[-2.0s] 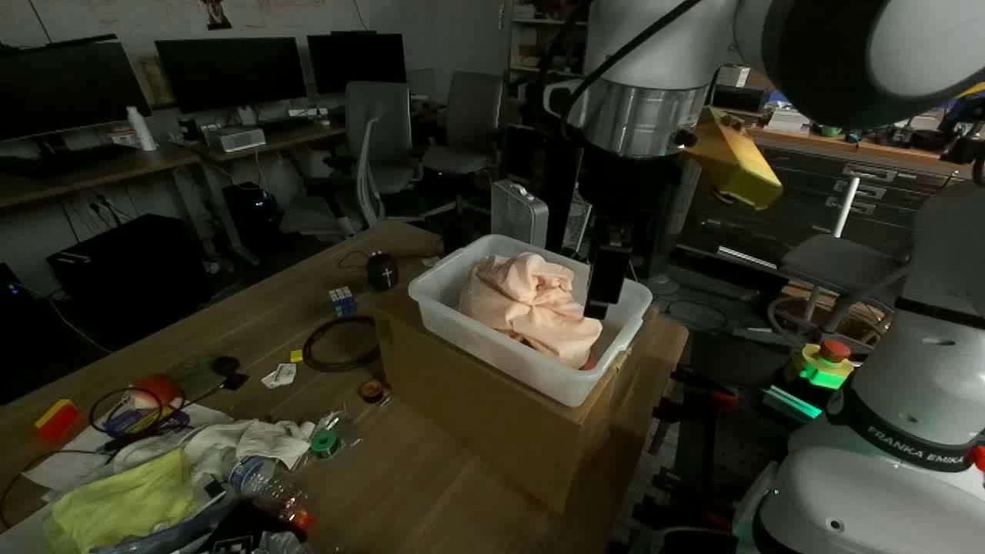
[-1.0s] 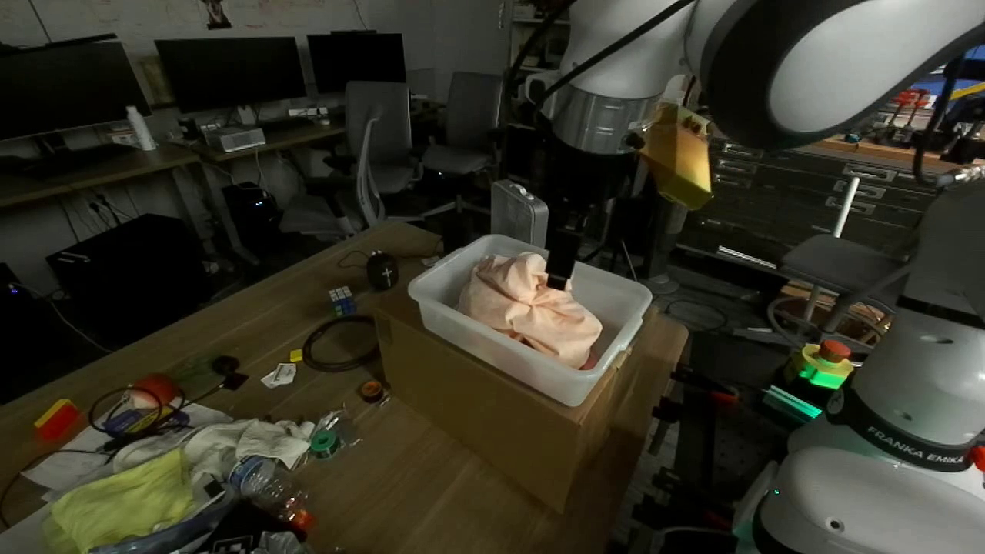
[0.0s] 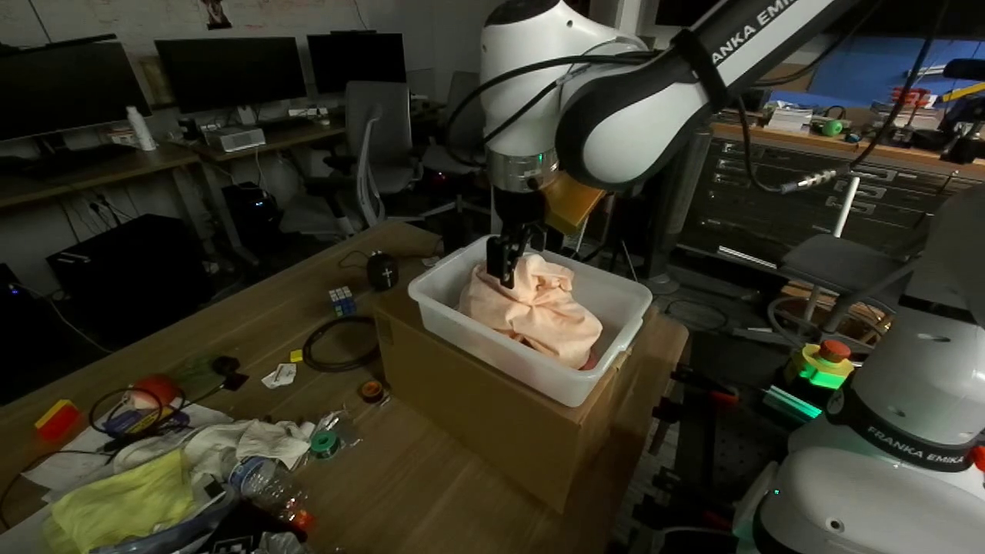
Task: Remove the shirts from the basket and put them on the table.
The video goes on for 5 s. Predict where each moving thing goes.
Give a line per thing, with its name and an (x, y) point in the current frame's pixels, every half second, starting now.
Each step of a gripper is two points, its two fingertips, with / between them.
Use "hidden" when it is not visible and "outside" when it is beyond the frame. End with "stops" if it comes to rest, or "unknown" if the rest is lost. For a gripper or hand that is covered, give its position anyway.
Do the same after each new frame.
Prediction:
peach shirt: (528, 311) (528, 312) (528, 314) (528, 315) (526, 315) (519, 311) (515, 269) (515, 218) (474, 237) (392, 304) (374, 474)
gripper: (536, 248)/(509, 283) (535, 267)/(507, 298) (533, 284)/(503, 311) (526, 296)/(508, 311) (515, 309)/(511, 312) (507, 292)/(504, 295) (525, 231)/(521, 234) (531, 160)/(527, 165) (507, 152)/(504, 159) (404, 212)/(403, 221) (358, 277)/(367, 317)

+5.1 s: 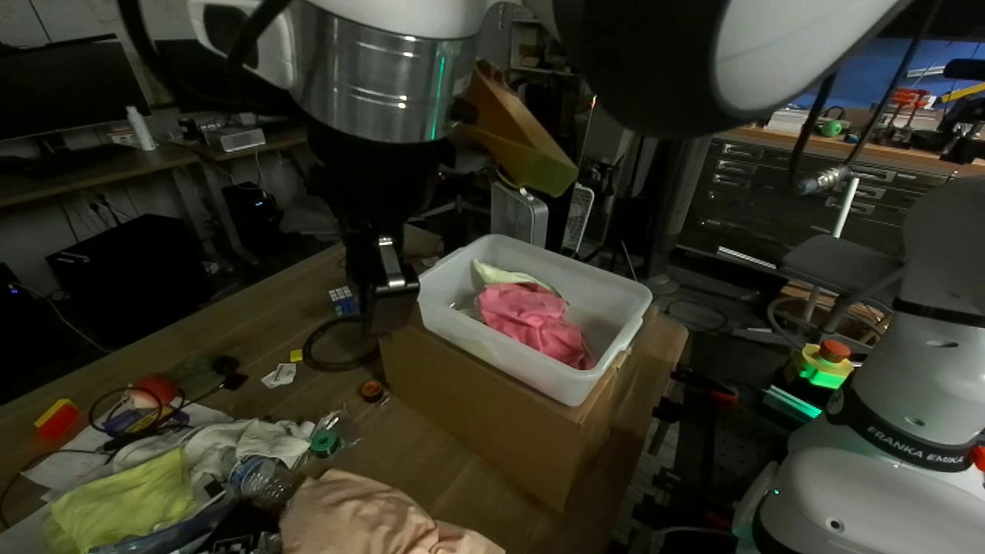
gripper: (359, 274)/(373, 325) (402, 214)/(406, 274) (473, 216)/(457, 258) (519, 247)/(494, 280) (525, 276)/(495, 302) (533, 285)/(501, 309) (538, 296)/(504, 320) (538, 306)/(504, 330) (539, 309)/(505, 331) (532, 318)/(515, 331) (522, 323)/(517, 326)

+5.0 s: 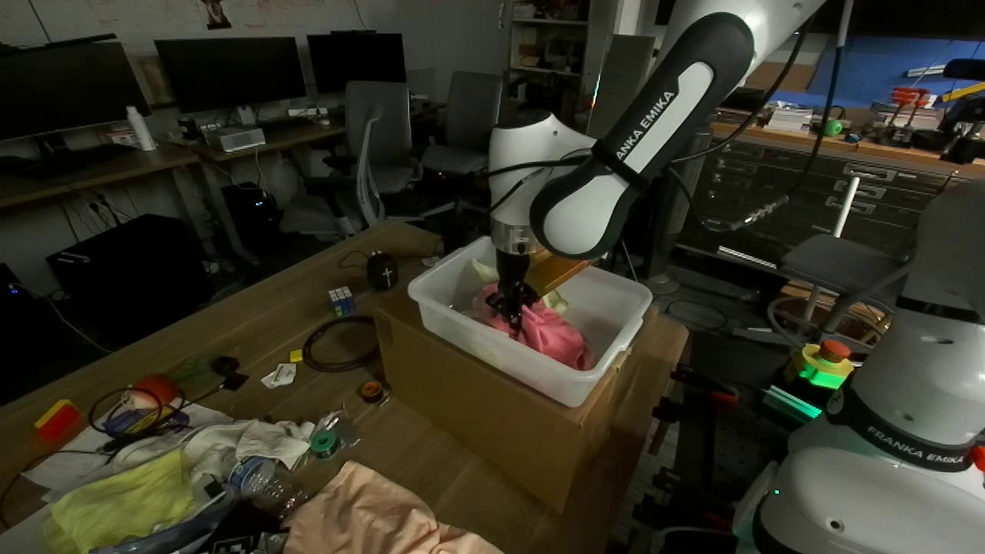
pink shirt: (536, 328) (551, 278) (566, 228) (581, 175) (592, 109) (556, 114) (486, 165) (396, 285) (386, 394) (397, 498) (400, 532)
pale yellow shirt: (519, 295) (524, 282) (529, 269) (533, 247) (535, 192) (503, 207) (448, 269) (380, 402) hidden hidden hidden
gripper: (522, 323)/(517, 326) (535, 282)/(530, 285) (561, 211)/(556, 216) (573, 142)/(567, 147) (587, 64)/(580, 70) (569, 50)/(563, 57) (479, 123)/(476, 134) (382, 181)/(384, 205) (343, 165)/(365, 245) (424, 128)/(433, 204) (530, 170)/(520, 228)

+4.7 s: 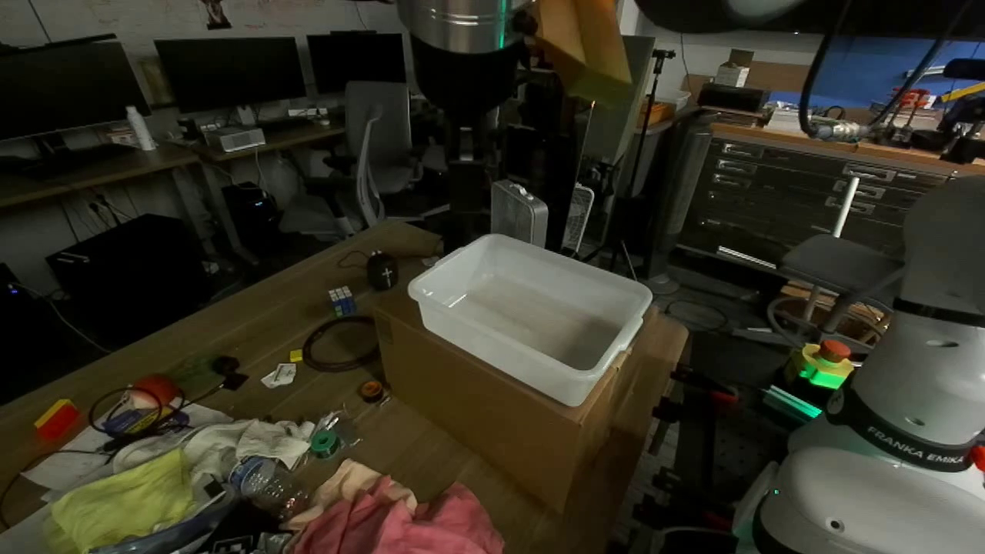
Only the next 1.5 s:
gripper: (463, 135)/(464, 205) (554, 184)/(543, 240) (615, 206)/(598, 257) (620, 189)/(598, 236)

